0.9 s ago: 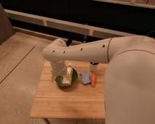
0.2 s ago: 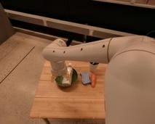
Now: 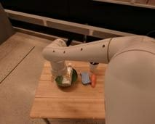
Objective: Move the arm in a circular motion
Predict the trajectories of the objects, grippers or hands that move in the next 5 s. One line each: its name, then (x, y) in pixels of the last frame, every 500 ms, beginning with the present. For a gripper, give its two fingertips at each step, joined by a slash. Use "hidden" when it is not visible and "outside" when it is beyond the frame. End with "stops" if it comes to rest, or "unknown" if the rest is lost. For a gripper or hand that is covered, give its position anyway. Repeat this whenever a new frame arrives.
robot's right gripper: (54, 82)/(69, 80) (54, 82)/(69, 80) (54, 82)/(69, 80) (58, 76)/(73, 73) (68, 56)/(82, 53) (68, 56)/(83, 53) (78, 50)/(92, 46) (76, 44)/(88, 40) (56, 46)/(67, 41) (48, 57)/(60, 51) (58, 63)/(70, 56)

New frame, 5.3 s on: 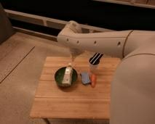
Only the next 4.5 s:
robot's right gripper: (73, 60)/(86, 55) (88, 53)/(101, 49) (77, 50)/(88, 45) (56, 54)/(67, 48) (43, 60)/(55, 53) (56, 63)/(68, 56) (81, 59)/(95, 54) (81, 48)/(94, 44) (65, 48)/(76, 43) (48, 54)/(60, 48)

